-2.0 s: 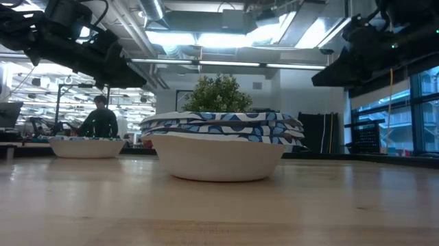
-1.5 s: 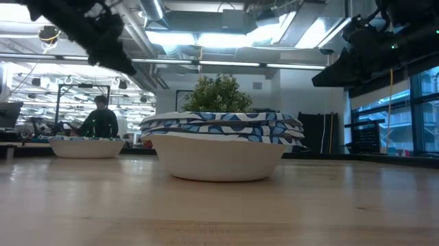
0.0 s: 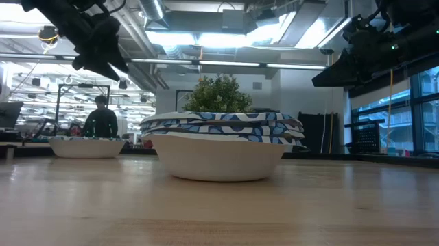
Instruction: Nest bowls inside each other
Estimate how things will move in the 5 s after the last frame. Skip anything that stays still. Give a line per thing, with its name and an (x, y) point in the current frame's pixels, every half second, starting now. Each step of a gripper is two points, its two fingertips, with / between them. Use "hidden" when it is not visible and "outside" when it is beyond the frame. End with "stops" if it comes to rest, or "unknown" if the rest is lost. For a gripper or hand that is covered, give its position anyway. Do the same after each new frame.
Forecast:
paper bowl with blue patterned rim: (87, 147) (87, 147) (87, 147) (87, 147) (87, 147) (87, 147) (87, 147) (86, 147) (85, 148) (101, 130) (117, 113)
robot's left gripper: (118, 80)/(126, 72) (102, 105)/(110, 100) (95, 129)/(101, 128) (90, 138)/(96, 140) (91, 139)/(95, 140) (92, 139)/(95, 139) (92, 139)/(96, 139) (94, 139)/(94, 139) (92, 139)/(93, 139) (102, 129)/(102, 129) (117, 95)/(118, 94)

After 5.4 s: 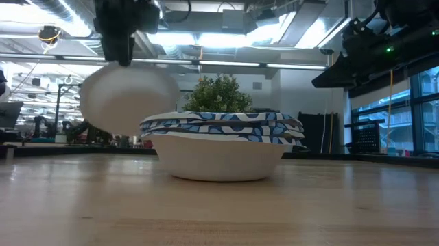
paper bowl with blue patterned rim: (130, 99) (165, 69) (191, 71) (215, 99) (210, 134) stops
stack of patterned paper bowls: (221, 145) (221, 145) (220, 144) (217, 142) (210, 143) stops
robot's left gripper: (124, 66)/(124, 65) (146, 19)/(146, 18) (181, 27)/(181, 27) (196, 63)/(196, 61) (203, 67)/(201, 60) (157, 71)/(150, 59) (129, 36)/(124, 27) (48, 87)/(31, 76) outside outside outside
robot's right gripper: (312, 83)/(314, 85) (312, 83)/(314, 86) (314, 90)/(316, 93) (319, 99)/(320, 101) (319, 99)/(320, 101) (319, 99)/(320, 101) (320, 99)/(320, 101) (319, 97)/(319, 100) (316, 92)/(317, 95) (314, 88)/(315, 92) (312, 83)/(313, 88)

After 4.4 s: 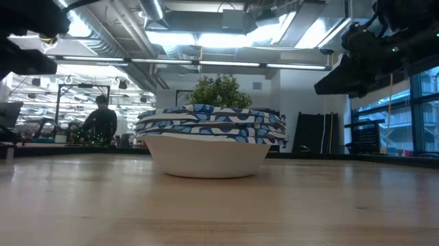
paper bowl with blue patterned rim: hidden hidden hidden hidden hidden hidden (1, 101) (152, 25) (215, 55) (214, 117) (212, 126)
robot's left gripper: outside outside outside outside outside outside (6, 95)/(5, 95) (151, 44)/(151, 44) (194, 76)/(194, 76) (188, 107)/(190, 104) (194, 109)/(199, 103)

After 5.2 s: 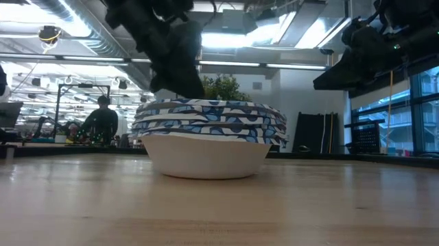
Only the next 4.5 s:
robot's left gripper: (198, 100)/(203, 95) (190, 45)/(194, 42) (157, 52)/(160, 49) (143, 76)/(146, 73) stops
robot's right gripper: (313, 84)/(313, 87) (308, 52)/(308, 56) (309, 49)/(310, 53) (309, 62)/(310, 65) (309, 70)/(311, 73) stops

